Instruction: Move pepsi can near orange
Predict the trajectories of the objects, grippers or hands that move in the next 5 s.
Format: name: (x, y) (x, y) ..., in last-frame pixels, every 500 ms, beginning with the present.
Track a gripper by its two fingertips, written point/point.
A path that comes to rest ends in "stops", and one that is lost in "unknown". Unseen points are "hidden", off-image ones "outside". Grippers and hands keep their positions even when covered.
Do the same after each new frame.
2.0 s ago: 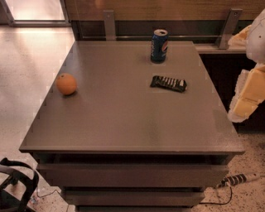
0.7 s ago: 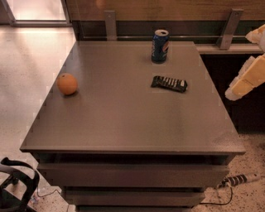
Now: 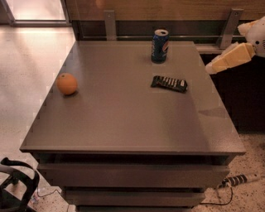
robot gripper: (208, 70)/(239, 28) (200, 61)/(232, 28) (193, 56)/(225, 27) (186, 52)/(217, 26) (176, 47)/(206, 25) (165, 47)/(195, 27) (159, 48)/(188, 29) (153, 48)/(182, 31) (150, 47)/(175, 33) (149, 45)/(166, 36) (150, 44)/(160, 37)

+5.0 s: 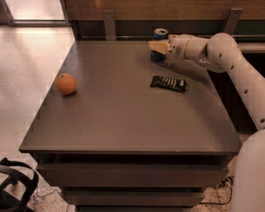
blue pepsi can: (159, 45) (158, 45) (157, 45) (155, 45) (153, 44) (142, 50) (125, 60) (110, 73) (98, 81) (90, 85) (90, 85)
robot gripper: (150, 44)/(160, 37) (150, 44)/(158, 37) (148, 44)/(157, 37) (146, 44)/(155, 37) (143, 43)/(152, 35) (132, 49)/(141, 40) (114, 61)/(123, 49) (98, 75)/(107, 62) (85, 83)/(94, 69) (78, 88)/(87, 73) (77, 88)/(86, 73)

